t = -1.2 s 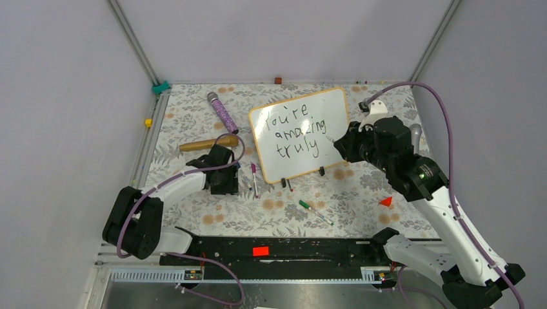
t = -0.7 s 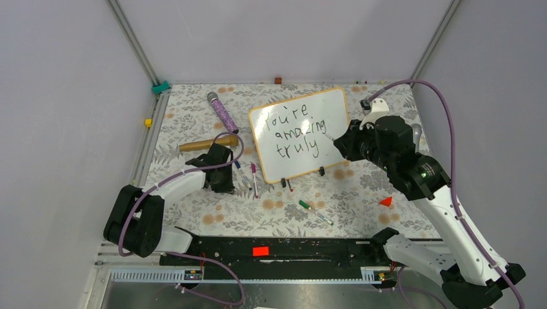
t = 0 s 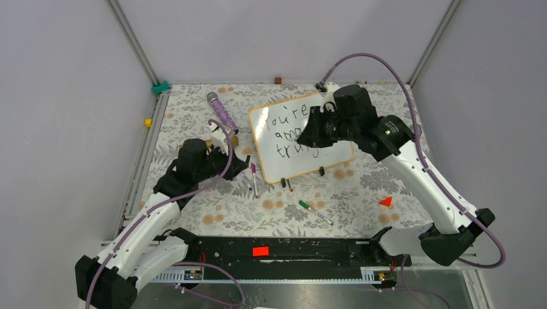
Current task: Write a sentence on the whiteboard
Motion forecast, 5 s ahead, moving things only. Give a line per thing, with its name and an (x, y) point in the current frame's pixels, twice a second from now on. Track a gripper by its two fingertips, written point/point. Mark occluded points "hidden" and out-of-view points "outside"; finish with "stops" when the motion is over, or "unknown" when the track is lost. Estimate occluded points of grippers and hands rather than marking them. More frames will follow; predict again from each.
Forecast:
white marker with black ink: (302, 141) (286, 149) (279, 154) (276, 155) (275, 156) stops
black marker cap: (248, 160) (255, 160) (258, 162) (258, 163) stops
robot's right gripper: (298, 140)/(301, 140) (279, 146)/(281, 146) (275, 155)/(277, 155) (273, 157)/(275, 156) (271, 157)/(273, 156) (271, 159)/(273, 159) (274, 157)/(276, 157) (273, 160)/(275, 160) stops

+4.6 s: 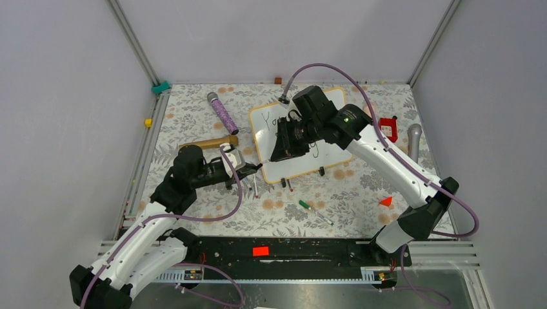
white marker with black ink: (275, 158) (274, 161) (270, 164) (272, 164) (280, 170) (294, 178) (319, 182) (297, 190) stops
black marker cap: (258, 166) (259, 167) (261, 172) (268, 174) (279, 181) (294, 188) (314, 191) (286, 197) stops
robot's left gripper: (256, 168)/(257, 169) (256, 168)/(257, 169) (261, 172)/(261, 173) (268, 174)/(269, 175) (272, 153)/(272, 153) (258, 150)/(262, 153) (235, 161)/(251, 165) (222, 160)/(241, 160) (207, 157)/(229, 157) (187, 154)/(207, 153) (197, 148)/(215, 149)
robot's right gripper: (272, 159)/(274, 159) (271, 162)/(273, 162) (267, 167)/(269, 167) (271, 166)/(273, 166) (278, 179)/(280, 178) (298, 180)/(300, 179) (315, 184)/(322, 184) (320, 167)/(343, 174) (348, 166)/(371, 167) (357, 159)/(378, 161) (357, 150)/(378, 152)

